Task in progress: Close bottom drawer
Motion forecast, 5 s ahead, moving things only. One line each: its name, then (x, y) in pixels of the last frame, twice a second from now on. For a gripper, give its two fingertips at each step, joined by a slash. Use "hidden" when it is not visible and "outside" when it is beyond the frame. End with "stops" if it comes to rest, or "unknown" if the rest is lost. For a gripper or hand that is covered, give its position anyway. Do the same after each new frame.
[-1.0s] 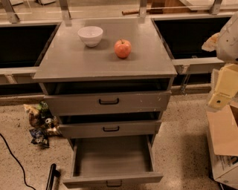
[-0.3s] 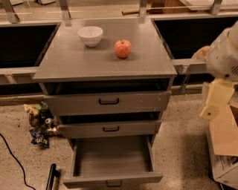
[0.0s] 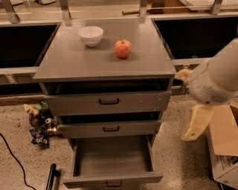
robot gripper with yellow fingers: (175, 76)/(187, 139) (157, 97)/(173, 156) (145, 107)/(160, 164) (128, 128)/(144, 180) (124, 136)/(139, 187) (126, 140)/(140, 189) (129, 147)/(144, 189) (134, 157)/(150, 189) (135, 160)/(151, 189) (131, 164)/(147, 189) (127, 168)/(142, 189)

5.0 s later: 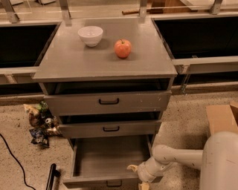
gray drawer with black handle: (113, 160) (113, 160) (113, 160) (113, 160) (113, 160) (113, 159) (113, 157) (113, 154) (112, 151) (112, 147) (112, 145)
robot gripper with yellow fingers: (127, 168)/(142, 189) (127, 178)/(135, 189) (127, 189)/(128, 189) (126, 188)/(128, 189) (126, 186)/(128, 189) (126, 185)/(127, 189) (126, 182)/(127, 186) (125, 178)/(129, 186) (125, 170)/(136, 189) (124, 167)/(128, 179) (125, 167)/(126, 171)

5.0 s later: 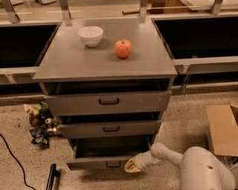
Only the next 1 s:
gray drawer with black handle: (112, 145) (112, 141) (112, 138)
robot gripper with yellow fingers: (125, 167)/(126, 171) (125, 163)/(126, 166) (126, 157)/(128, 160)

